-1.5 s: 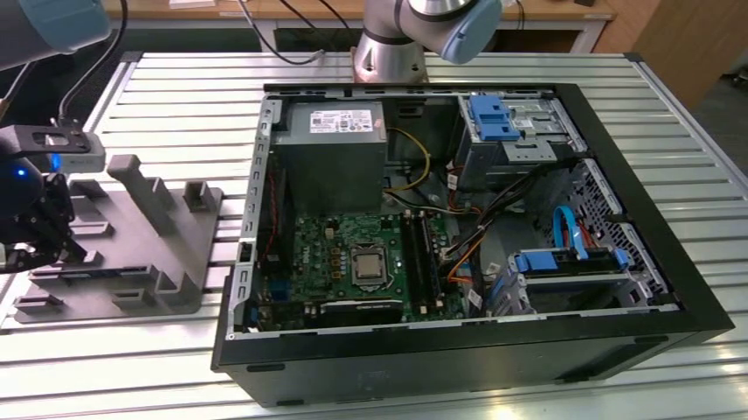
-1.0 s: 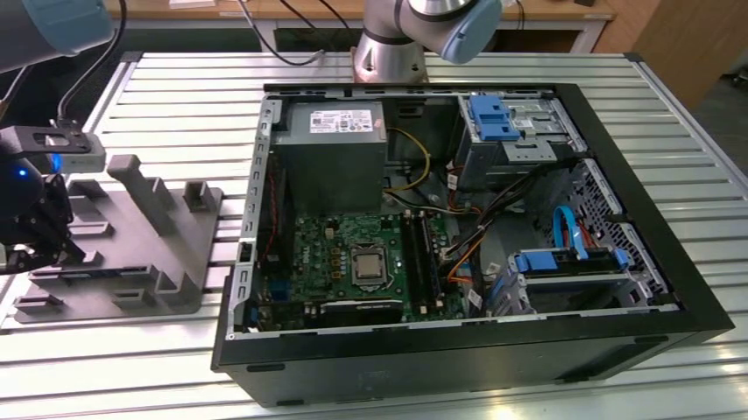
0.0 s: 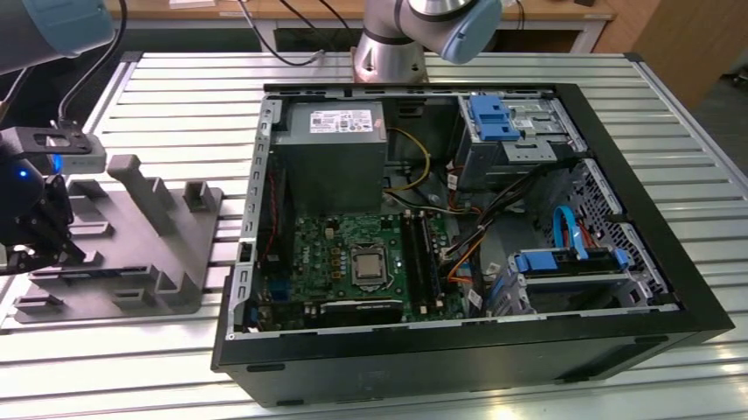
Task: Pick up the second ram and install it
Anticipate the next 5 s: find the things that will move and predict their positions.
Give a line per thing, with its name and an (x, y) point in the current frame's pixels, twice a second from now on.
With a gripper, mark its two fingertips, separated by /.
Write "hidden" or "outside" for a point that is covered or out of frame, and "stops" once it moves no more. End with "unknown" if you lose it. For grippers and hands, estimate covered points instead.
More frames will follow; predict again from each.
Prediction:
gripper: (83, 275)/(83, 276) (83, 275)/(83, 276) (84, 273)/(82, 278) (86, 266)/(80, 285) (86, 264)/(79, 287) (86, 264)/(79, 287) (87, 264)/(80, 288) (92, 264)/(85, 288) (97, 264)/(90, 288) (101, 265)/(95, 288) (105, 265)/(99, 288)

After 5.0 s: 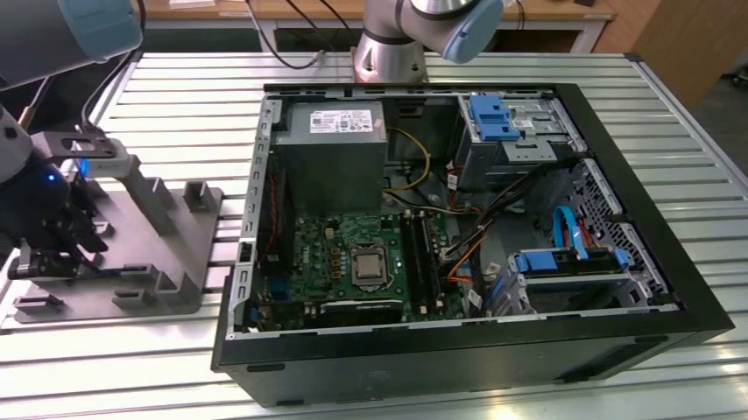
gripper: (105, 265)/(99, 288) (110, 265)/(104, 288) (113, 266)/(107, 289) (115, 266)/(109, 289) (117, 267)/(111, 290) (118, 268)/(113, 291) (120, 269)/(114, 292) (121, 269)/(115, 292) stops

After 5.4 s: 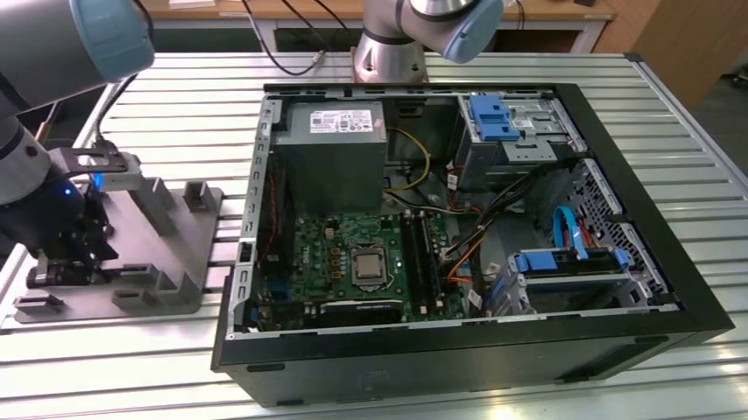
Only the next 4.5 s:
gripper: (117, 272)/(111, 295) (110, 271)/(105, 294) (110, 273)/(104, 296) (109, 276)/(104, 300) (109, 276)/(104, 300) (109, 280)/(105, 297) (107, 287)/(107, 289) stops

